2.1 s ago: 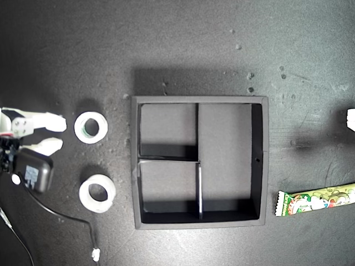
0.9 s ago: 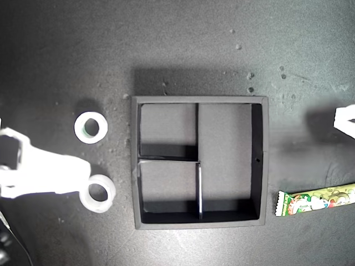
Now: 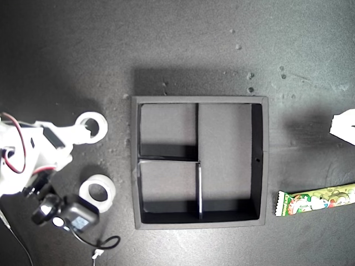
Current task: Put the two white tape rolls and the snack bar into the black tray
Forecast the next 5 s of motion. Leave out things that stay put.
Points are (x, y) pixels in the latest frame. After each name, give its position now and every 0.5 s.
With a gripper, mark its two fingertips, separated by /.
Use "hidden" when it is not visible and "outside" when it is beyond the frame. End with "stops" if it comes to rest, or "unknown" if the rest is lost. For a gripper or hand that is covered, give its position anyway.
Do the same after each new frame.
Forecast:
white tape roll: (91, 127) (91, 127) (88, 127) (84, 129) (115, 154) (145, 180) (169, 200) (165, 201) stops
left gripper: (90, 135)/(72, 158) (96, 131)/(79, 153) (93, 127)/(79, 149) (87, 130)/(81, 145) (117, 154)/(110, 168) (147, 178)/(139, 191) (174, 197)/(162, 210) (155, 191)/(137, 209) (88, 182)/(76, 199) (66, 195)/(56, 210) (77, 198)/(67, 213)
right gripper: (333, 121)/(331, 130) (332, 144)/(331, 154) (334, 151)/(332, 161) outside outside outside (319, 178)/(331, 214) (319, 182)/(328, 213) (322, 196)/(328, 211) (320, 182)/(328, 207) (323, 182)/(330, 201)

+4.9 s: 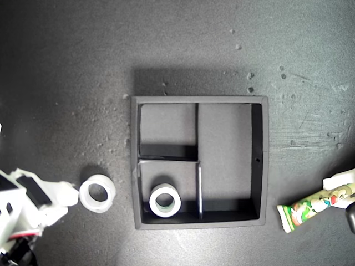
white tape roll: (98, 193) (98, 193) (98, 193) (98, 193) (98, 193) (95, 190) (101, 182) (123, 162) (146, 142) (161, 131) (166, 135)
green wrapped snack bar: (334, 197) (333, 181) (328, 137) (348, 136) (298, 190) (296, 187) (293, 192) (294, 175) (296, 157) (286, 147) (258, 149)
left gripper: (78, 195)/(67, 211) (77, 208)/(64, 222) (88, 207)/(90, 235) (89, 205)/(92, 230) (93, 197)/(94, 221) (98, 185)/(100, 203) (103, 181)/(104, 195) (125, 162)/(123, 177) (148, 143)/(141, 158) (147, 130)/(139, 145) (113, 126)/(105, 140)
right gripper: (323, 185)/(331, 204) (321, 170)/(328, 188) (314, 127)/(310, 146) (328, 115)/(322, 139) (287, 176)/(287, 199) (284, 173)/(283, 197) (282, 176)/(287, 199) (281, 163)/(288, 183) (280, 150)/(289, 167) (271, 141)/(281, 155) (252, 139)/(259, 149)

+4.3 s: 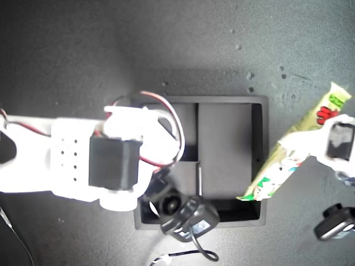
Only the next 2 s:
white tape roll: (159, 130) (164, 133) (170, 137) (174, 139) (174, 139)
green wrapped snack bar: (297, 146) (269, 148) (241, 150) (219, 151) (219, 151)
left gripper: (161, 132)/(153, 147) (127, 127)/(119, 142) (92, 123)/(85, 137) (63, 122)/(58, 135) (59, 134)/(55, 144)
right gripper: (279, 142)/(290, 157) (260, 140)/(268, 151) (240, 138)/(246, 145) (225, 136)/(229, 141) outside

